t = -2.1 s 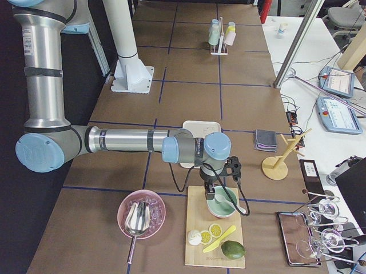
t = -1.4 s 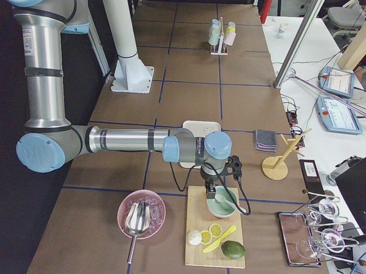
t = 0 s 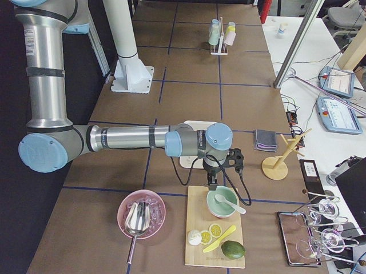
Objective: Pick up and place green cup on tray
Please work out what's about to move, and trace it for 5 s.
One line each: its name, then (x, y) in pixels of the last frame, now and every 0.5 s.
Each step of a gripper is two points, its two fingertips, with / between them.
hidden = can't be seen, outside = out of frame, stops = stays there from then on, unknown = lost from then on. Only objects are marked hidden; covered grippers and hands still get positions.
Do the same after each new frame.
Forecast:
cream rectangular tray: (201, 144) (201, 144) (201, 144) (201, 144) (201, 144) (201, 144) (201, 143) (202, 140) (207, 128) (213, 111) (219, 94)
robot's right gripper: (209, 164)/(209, 183) (207, 160)/(206, 177) (202, 164)/(201, 180) (199, 162)/(199, 177) (199, 163)/(199, 175) (199, 165)/(199, 173) (199, 169)/(199, 170) (200, 163)/(200, 164) (203, 153)/(203, 154) (211, 136)/(211, 137) (216, 113)/(216, 114)

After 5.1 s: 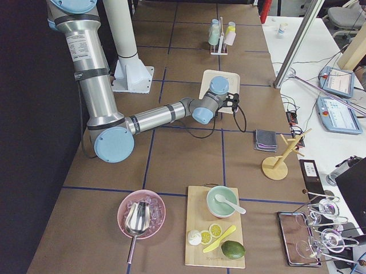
cream rectangular tray: (220, 91) (214, 87) (208, 84) (203, 81) (202, 81) stops
robot's right gripper: (216, 111)/(215, 112) (209, 100)/(209, 101) (204, 97)/(204, 98) (199, 95)/(199, 96) (198, 94)/(198, 95) (198, 93)/(198, 94) (201, 87)/(200, 98) (208, 83)/(206, 95) (212, 87)/(209, 100) (215, 97)/(213, 111) (215, 110)/(215, 124)

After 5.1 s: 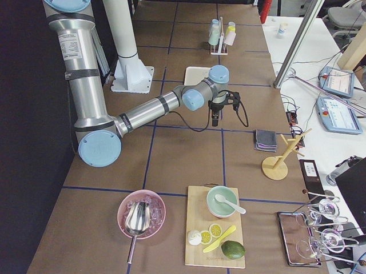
robot's left gripper: outside (214, 3)/(204, 8) (214, 10)/(205, 13) (215, 13)/(205, 13) (213, 19)/(203, 18) (210, 28)/(201, 24) (211, 33)/(202, 28) (213, 38)/(205, 32) (218, 36)/(210, 31) (219, 38)/(212, 33) (219, 39)/(212, 33)
robot's right gripper: (215, 111)/(214, 125) (214, 114)/(213, 128) (213, 116)/(213, 130) (213, 118)/(212, 132) (214, 121)/(213, 135) (215, 123)/(214, 137) (215, 126)/(216, 140) stops

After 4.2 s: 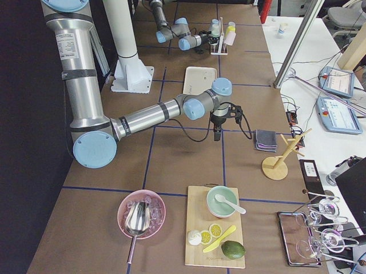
light green cup: (214, 38) (214, 38) (214, 38) (214, 38) (214, 37) (214, 37) (215, 35) (216, 31) (216, 26) (217, 21) (217, 16)
robot's left gripper: (219, 37)/(211, 32) (219, 39)/(212, 34) (220, 39)/(212, 33) (220, 38)/(212, 32) (220, 38)/(212, 32) (220, 37)/(214, 33) (220, 35)/(215, 31) (221, 33)/(216, 29) (221, 29)/(216, 25) (221, 26)/(216, 22) (222, 15)/(217, 12)

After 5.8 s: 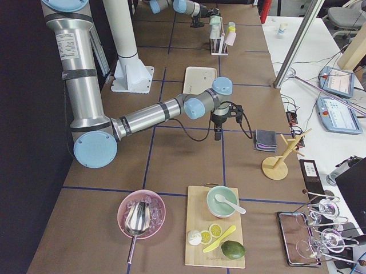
light green cup: (215, 20) (211, 31) (209, 39) (209, 49) (210, 60) (209, 65) (209, 67) (209, 68) stops
robot's left gripper: (220, 14)/(213, 16) (215, 24)/(209, 29) (213, 38)/(207, 46) (213, 53)/(208, 60) (212, 62)/(208, 68) (211, 66)/(207, 72) (210, 67)/(207, 73) stops

